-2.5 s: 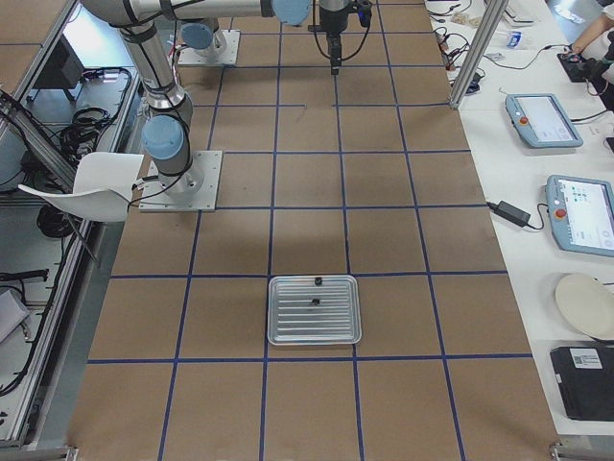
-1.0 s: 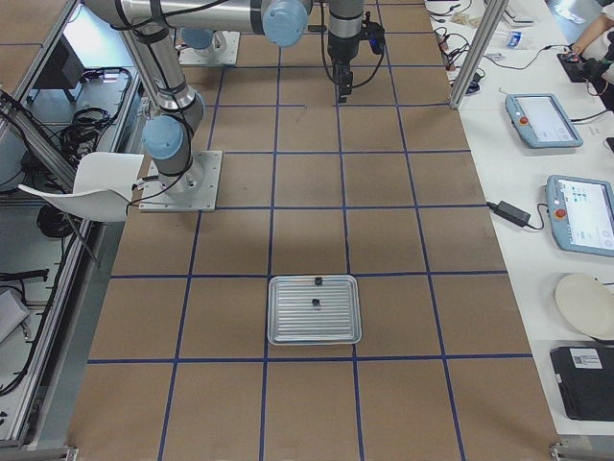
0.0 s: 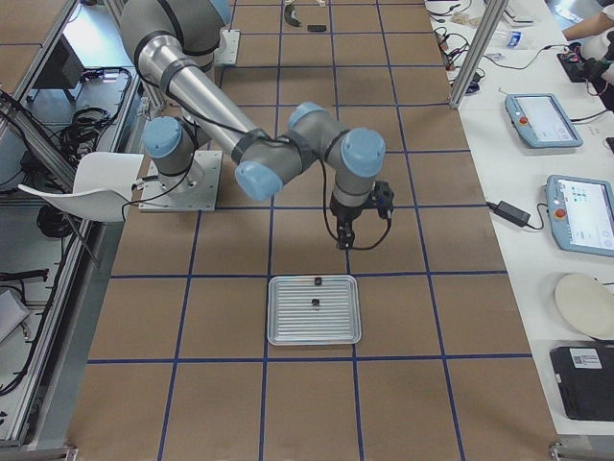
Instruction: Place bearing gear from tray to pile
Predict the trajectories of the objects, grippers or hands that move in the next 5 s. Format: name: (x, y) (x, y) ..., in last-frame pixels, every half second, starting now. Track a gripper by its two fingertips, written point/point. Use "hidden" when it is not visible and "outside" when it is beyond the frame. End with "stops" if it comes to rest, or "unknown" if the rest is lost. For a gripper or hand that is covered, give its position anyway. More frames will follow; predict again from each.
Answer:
small black bearing gear: (316, 302) (316, 302) (316, 302) hidden hidden (315, 308) (331, 264) (346, 220) (346, 142) (336, 112) (323, 91)
robot's right gripper: (336, 230)/(339, 261) (329, 273)/(331, 304) (319, 287)/(321, 315) (310, 287)/(311, 311) (309, 293)/(309, 308) (309, 299)/(310, 305) (315, 287)/(316, 292) (348, 207)/(349, 210) (347, 127)/(347, 129) (328, 89)/(327, 91) (323, 85)/(323, 89)

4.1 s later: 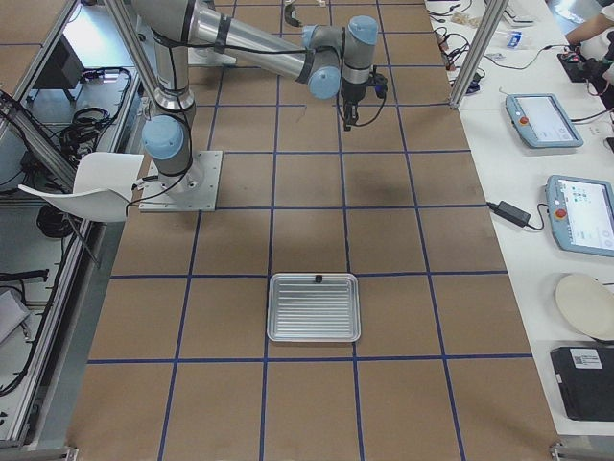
small black bearing gear: (346, 129) (334, 108) (322, 89) (322, 89) (322, 89) (322, 89) (322, 89) (322, 89) (322, 89) (322, 89) (324, 84)
robot's left gripper: outside outside outside outside (334, 5)/(335, 18) (339, 40)/(340, 54) (333, 59)/(333, 73) (327, 69)/(327, 83) (324, 76)/(324, 89) (324, 79)/(323, 90) (323, 83)/(323, 88)
robot's right gripper: (344, 116)/(344, 119) (325, 88)/(325, 90) (326, 84)/(325, 89) (347, 99)/(350, 117) (347, 157)/(357, 180) (323, 226)/(340, 250) (308, 264)/(334, 279) (311, 273)/(336, 277) (309, 278)/(333, 282) (312, 279)/(329, 282) (314, 279)/(326, 281)

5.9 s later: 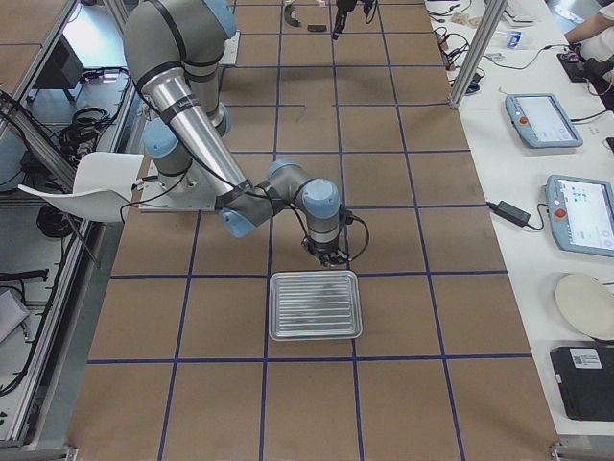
small black bearing gear: (324, 263) (327, 210) (329, 156) (332, 103) (329, 96) stops
robot's left gripper: (336, 34)/(335, 37) outside/(335, 1) outside/(327, 2) (320, 8)/(320, 10) (315, 13)/(314, 16) (314, 12)/(314, 14) outside/(320, 7) outside/(332, 8) (335, 20)/(333, 33) (332, 42)/(332, 55) (330, 60)/(331, 74)
robot's right gripper: (324, 265)/(331, 268) (346, 203)/(351, 207) (346, 134)/(350, 138) (330, 99)/(331, 103) (326, 86)/(327, 90) (350, 83)/(352, 98) (361, 76)/(365, 95) (346, 57)/(349, 77) (329, 64)/(331, 83) (329, 69)/(332, 88) (326, 75)/(329, 95)

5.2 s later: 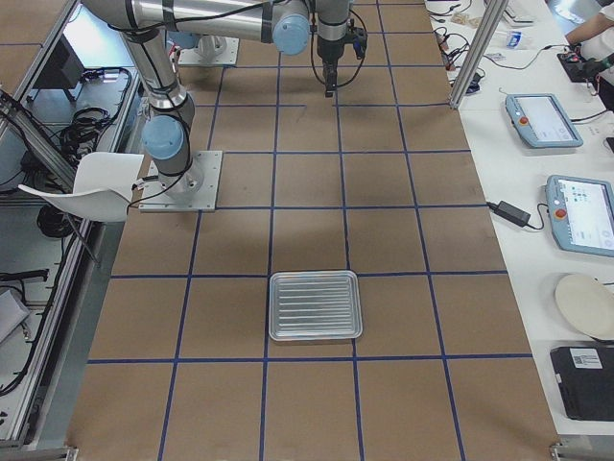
robot's left gripper: (330, 66)/(331, 79) (329, 76)/(330, 89) (328, 82)/(329, 93) (326, 86)/(327, 93) (328, 81)/(329, 85) (340, 43)/(339, 47) (334, 3)/(334, 6) outside (318, 3)/(318, 5) (316, 10)/(315, 12) (315, 11)/(314, 13)

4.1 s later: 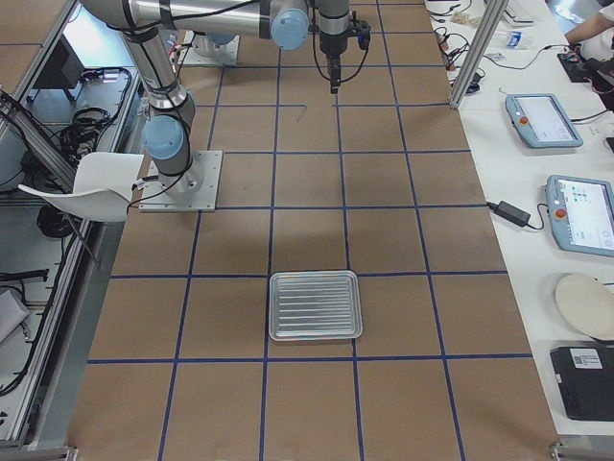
robot's left gripper: (318, 4)/(317, 7) (315, 10)/(315, 13) (315, 11)/(314, 13) (314, 9)/(313, 13) outside/(319, 2) outside outside outside outside/(325, 3) stops

